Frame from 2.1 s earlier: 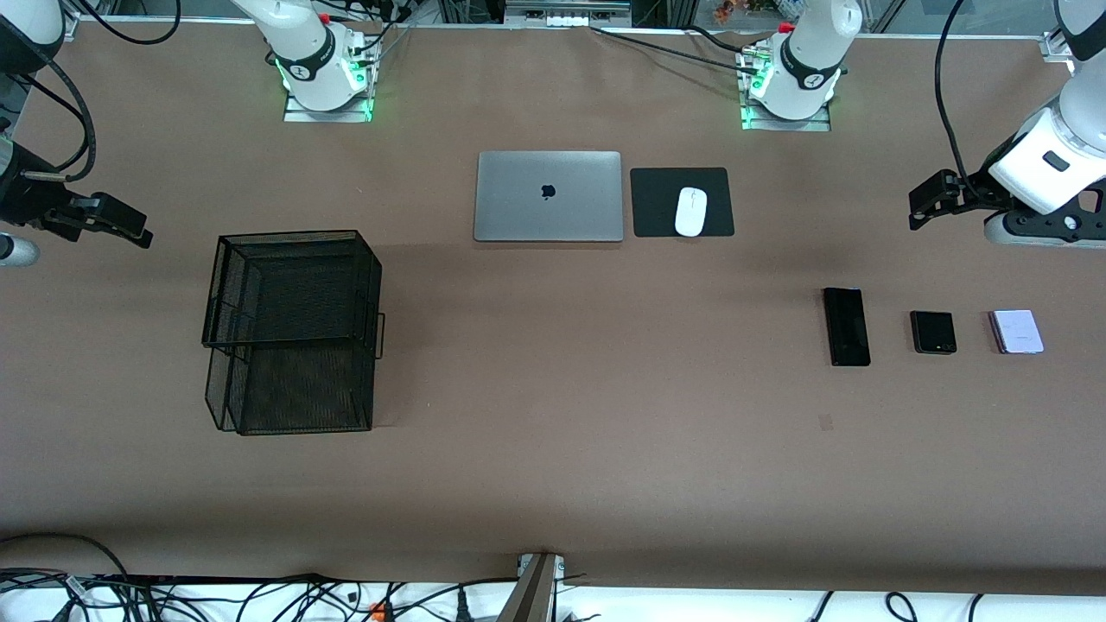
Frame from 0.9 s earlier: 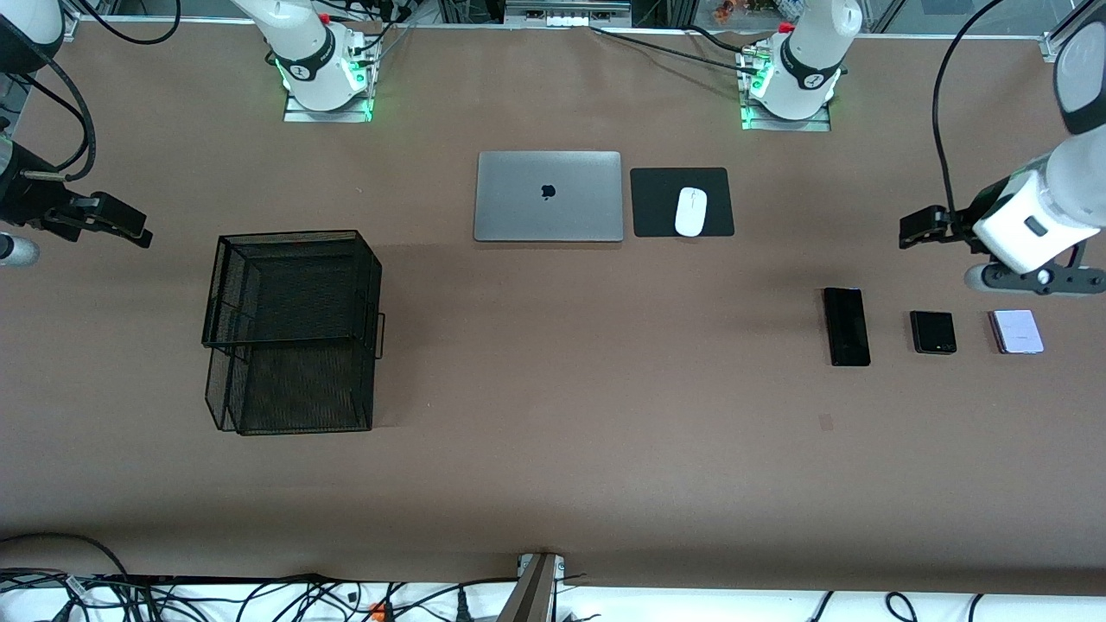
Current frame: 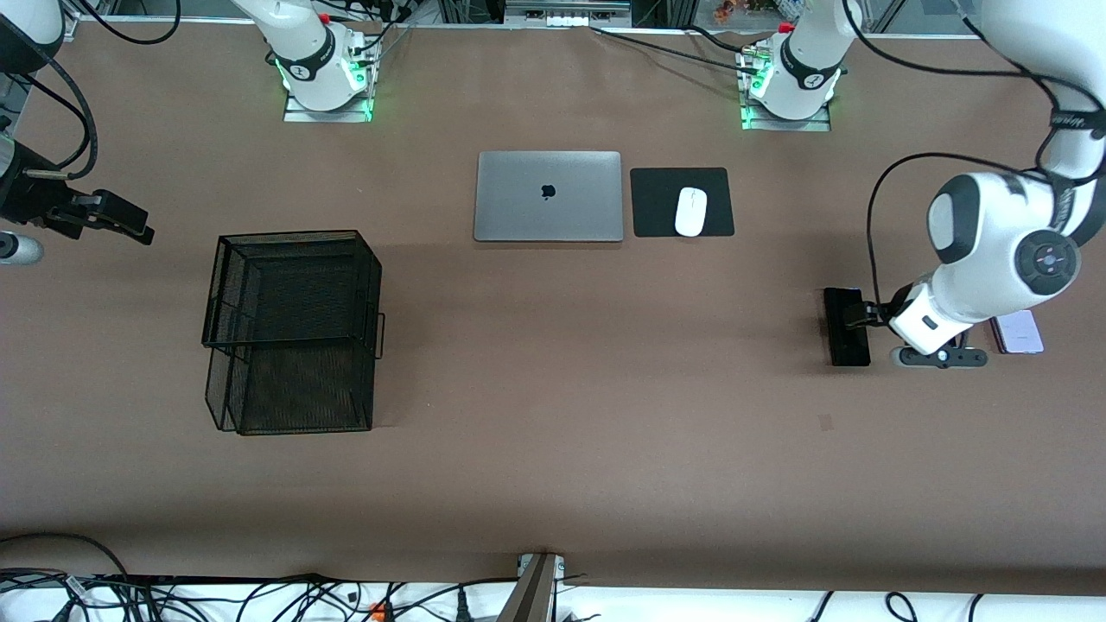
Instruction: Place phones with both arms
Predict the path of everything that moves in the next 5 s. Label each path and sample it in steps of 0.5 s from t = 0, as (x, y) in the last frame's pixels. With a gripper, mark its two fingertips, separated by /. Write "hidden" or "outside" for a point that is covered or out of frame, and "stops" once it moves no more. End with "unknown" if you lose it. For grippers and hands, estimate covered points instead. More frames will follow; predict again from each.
long black phone: (847, 327) (847, 327) (847, 327) (850, 329) (829, 335) (716, 321) (593, 302) (556, 316) stops
robot's left gripper: (849, 324)/(899, 325) (826, 325)/(871, 326) (824, 328)/(867, 330) (830, 330)/(866, 331) (824, 335)/(863, 340) (690, 318)/(731, 326) (559, 292)/(598, 296) (535, 315)/(570, 315) (525, 314)/(569, 315) (587, 327)/(639, 323) (759, 302)/(822, 306)
robot's right gripper: (82, 234)/(148, 239) (82, 234)/(148, 238) (82, 234)/(148, 238) (83, 234)/(148, 239) (83, 234)/(148, 239) (83, 234)/(149, 239) (84, 235)/(149, 239) (95, 246)/(159, 251) (111, 260)/(174, 263) (162, 274)/(225, 274) (265, 281)/(324, 284)

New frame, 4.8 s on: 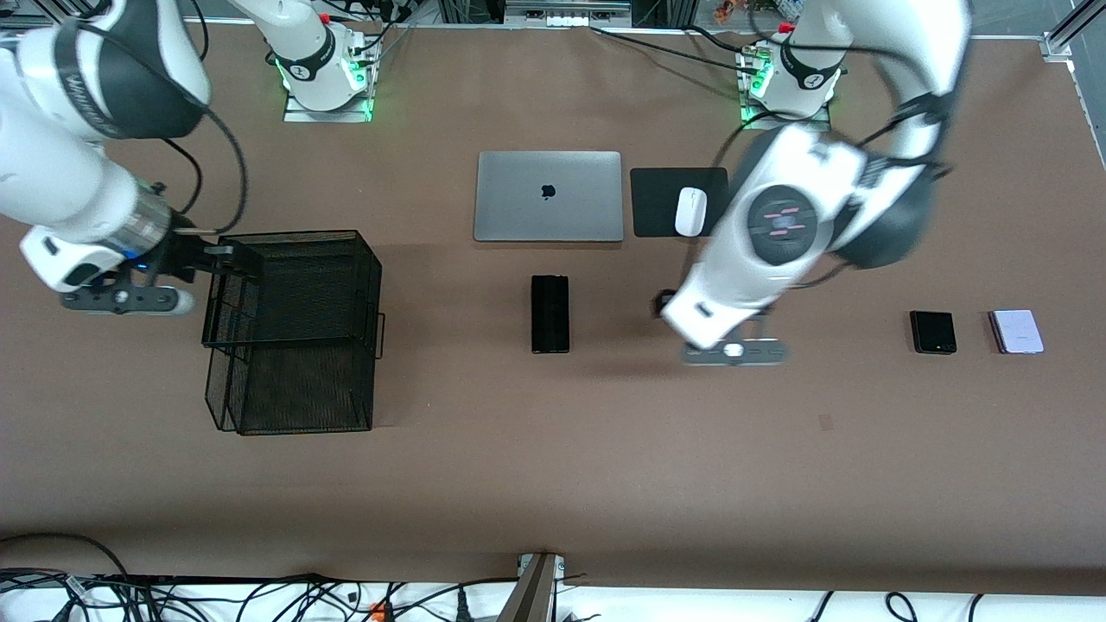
long black phone: (550, 314) (550, 314) (550, 314) (550, 314) (550, 314) (550, 314) (550, 313) (550, 311) (450, 302) (325, 291) (287, 288)
robot's left gripper: (672, 316)/(730, 316) (841, 281)/(908, 287) (940, 233)/(1010, 240) (935, 230)/(1003, 236) (935, 230)/(1003, 237) (935, 230)/(1004, 237) (935, 230)/(1004, 237) (935, 230)/(1004, 237) (935, 231)/(1004, 237) (940, 236)/(1008, 240) (991, 267)/(1049, 269)
robot's right gripper: (195, 278)/(256, 280) (379, 274)/(436, 279) (518, 255)/(570, 264) (537, 286)/(583, 293) (529, 301)/(573, 305) (528, 304)/(571, 308) (534, 309)/(569, 311) (533, 307)/(570, 310) (479, 280)/(523, 284) (295, 279)/(344, 281) (263, 275)/(306, 274)

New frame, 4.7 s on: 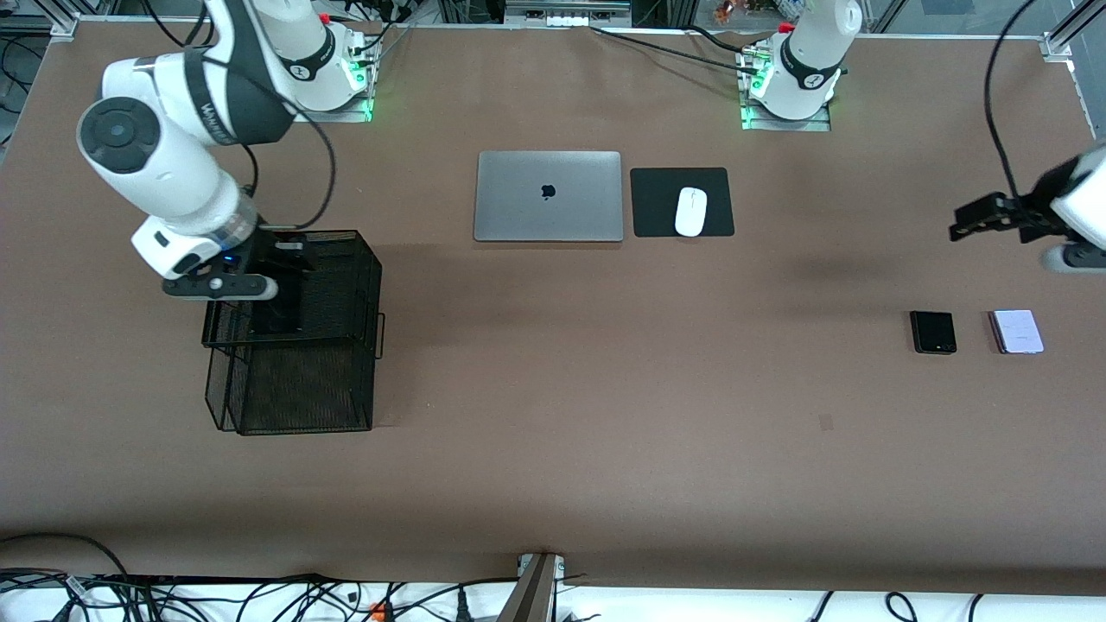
long black phone: (278, 287) (293, 289) (308, 291) stops
robot's left gripper: (955, 235)/(1019, 236) (985, 286)/(1040, 288) (942, 307)/(989, 311) (917, 321)/(961, 326) (912, 327)/(950, 331) (918, 330)/(954, 336) (804, 319)/(845, 326) (616, 291)/(655, 299) (544, 270)/(579, 275) (563, 286)/(609, 288) (731, 320)/(784, 317)
robot's right gripper: (256, 275)/(303, 275) (272, 277)/(314, 276) (290, 283)/(330, 283) (288, 282)/(337, 283) (258, 262)/(313, 264) (192, 237)/(252, 245) (174, 237)/(234, 247) (173, 237)/(233, 247) (172, 238)/(233, 248) (176, 245)/(236, 255) (264, 262)/(322, 273)

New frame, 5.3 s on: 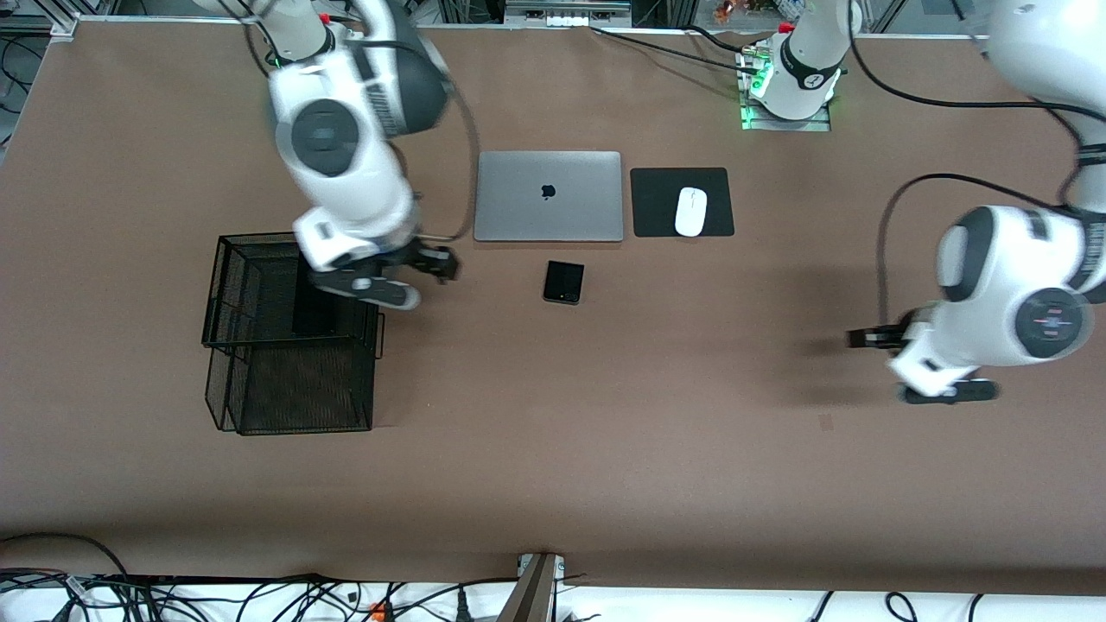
square black folded phone: (563, 282) hidden hidden (563, 282) (563, 282) (563, 282) (561, 279) (544, 274) (519, 268) (490, 263) (386, 270)
lavender folded phone: hidden (1016, 332) (1017, 332) (1017, 332) (1022, 336) (1055, 326) (1020, 325) (962, 326) (913, 323) (860, 319) (740, 306)
robot's left gripper: (860, 339)/(914, 335) (994, 335)/(1048, 333) (1009, 320)/(1056, 320) (991, 326)/(1035, 326) (995, 329)/(1033, 329) (1035, 315)/(1079, 319) (994, 308)/(1046, 314) (947, 312)/(1001, 317) (943, 308)/(997, 313) (830, 301)/(880, 312) (644, 274)/(688, 283)
robot's right gripper: (389, 265)/(443, 279) (516, 263)/(563, 281) (540, 285)/(583, 302) (548, 286)/(589, 300) (546, 282)/(586, 296) (550, 278)/(591, 292) (544, 275)/(585, 290) (543, 272)/(582, 287) (544, 276)/(578, 287) (451, 253)/(495, 266) (252, 267)/(299, 269)

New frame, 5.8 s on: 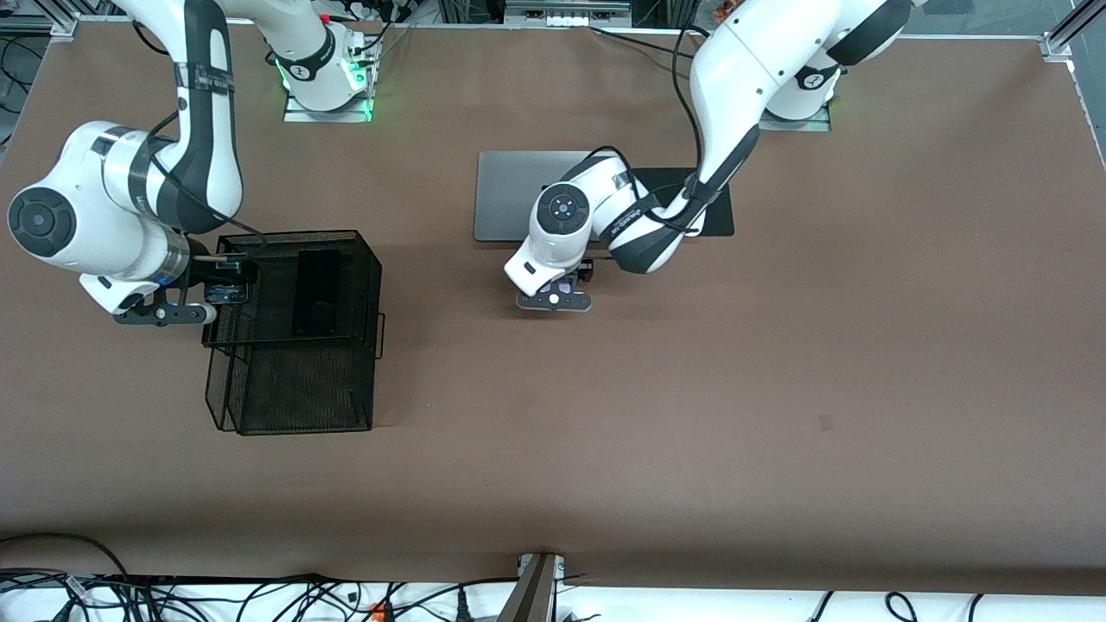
square black folded phone: (228, 282) (254, 288) (257, 289) (257, 289) (257, 289) hidden (257, 289) stops
lavender folded phone: (556, 285) (548, 284) (546, 283) (546, 283) (546, 283) (546, 283) (546, 283) (546, 283) (546, 283) (544, 284) (532, 285)
robot's left gripper: (531, 277)/(568, 279) (524, 276)/(564, 278) (555, 290)/(603, 291) (729, 279)/(791, 282) (899, 261)/(966, 267) (923, 228)/(993, 234) (912, 225)/(980, 232) stops
robot's right gripper: (208, 277)/(251, 277) (227, 284)/(272, 286) (202, 287)/(255, 289) (193, 292)/(249, 293) (225, 292)/(280, 297) (333, 281)/(388, 295) (477, 258)/(526, 276) (524, 261)/(568, 277) (523, 274)/(565, 289) stops

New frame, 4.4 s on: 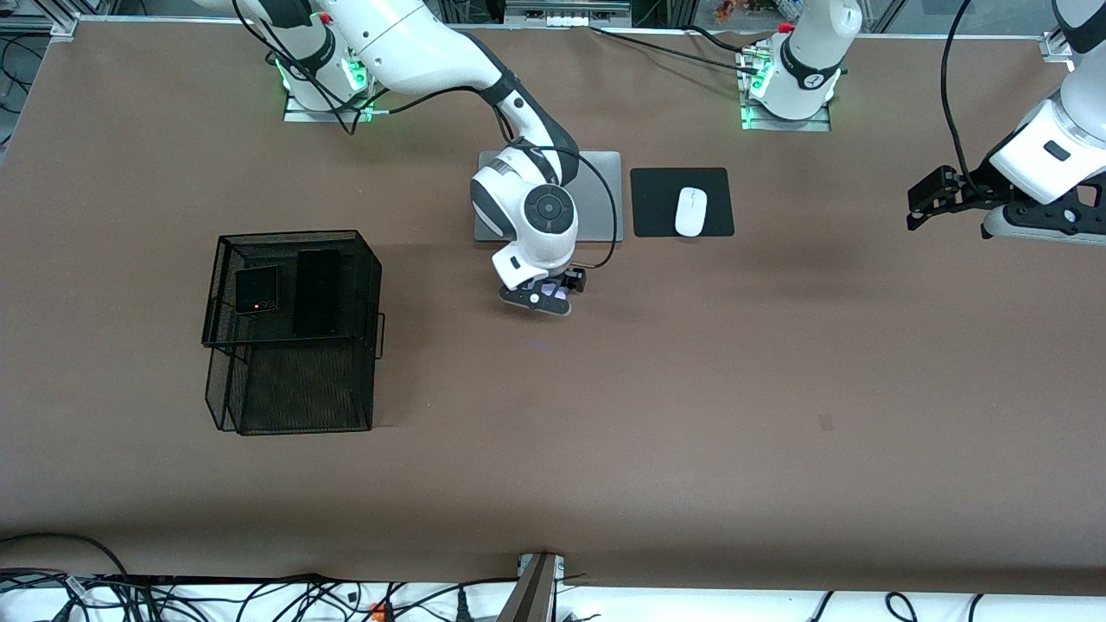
lavender folded phone: (546, 283) (534, 285) (522, 286) (510, 287) (361, 338) (270, 383) (289, 389) stops
robot's right gripper: (523, 279)/(565, 290) (523, 281)/(566, 289) (527, 286)/(565, 292) (485, 277)/(530, 287) (286, 344)/(337, 349) (241, 382)/(287, 389) (265, 385)/(310, 394) (231, 382)/(282, 394) (144, 290)/(203, 303) (93, 226)/(156, 238) (83, 218)/(148, 228)

